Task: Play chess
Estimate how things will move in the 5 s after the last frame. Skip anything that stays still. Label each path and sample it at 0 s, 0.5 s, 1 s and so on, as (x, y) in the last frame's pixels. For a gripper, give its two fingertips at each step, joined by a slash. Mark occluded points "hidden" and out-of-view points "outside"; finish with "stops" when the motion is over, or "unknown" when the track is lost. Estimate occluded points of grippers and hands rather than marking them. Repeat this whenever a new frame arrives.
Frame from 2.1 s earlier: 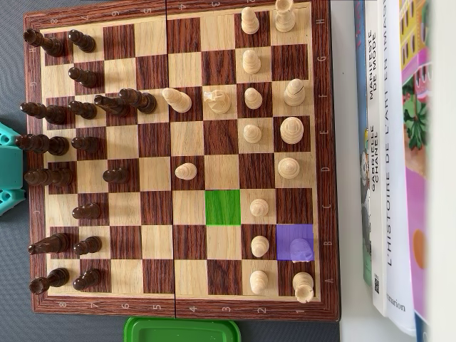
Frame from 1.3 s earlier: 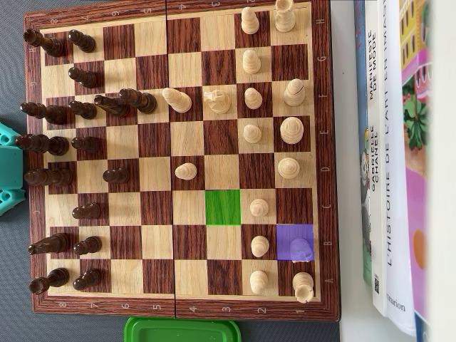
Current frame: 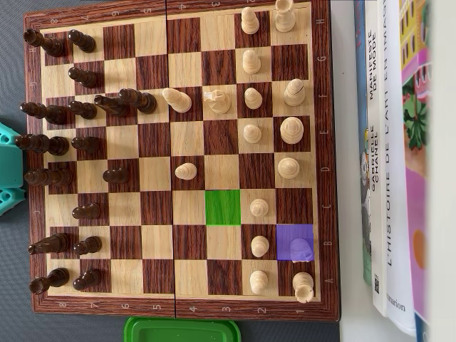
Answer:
gripper: outside (74, 142)/(64, 173) (191, 215)/(190, 233) (263, 246)/(263, 260) (292, 247)/(292, 261) (305, 246)/(305, 259) (308, 242)/(307, 255) (311, 241)/(310, 254) (312, 242)/(311, 254) (311, 243)/(311, 243) (310, 246)/(310, 246)

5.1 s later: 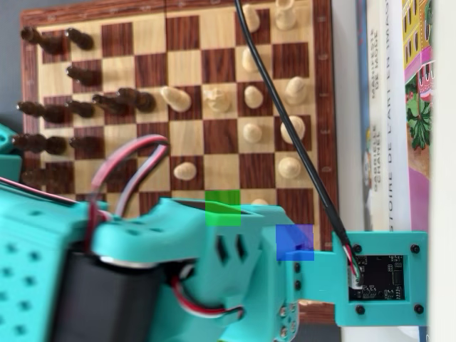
gripper: (308, 247)/(308, 247) (271, 246)/(271, 246) (206, 185)/(206, 185) (202, 190)/(202, 190) (214, 201)/(214, 201) (225, 205)/(225, 205) (225, 205)/(225, 205) (225, 205)/(225, 205) (225, 205)/(225, 207) (226, 203)/(225, 216) (229, 205)/(228, 220)

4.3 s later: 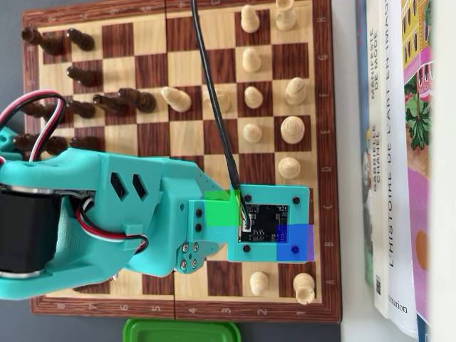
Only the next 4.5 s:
gripper: (226, 203)/(225, 215) (226, 203)/(225, 217) (228, 205)/(227, 221) (164, 212)/(162, 234) (26, 136)/(23, 169) outside outside outside stops

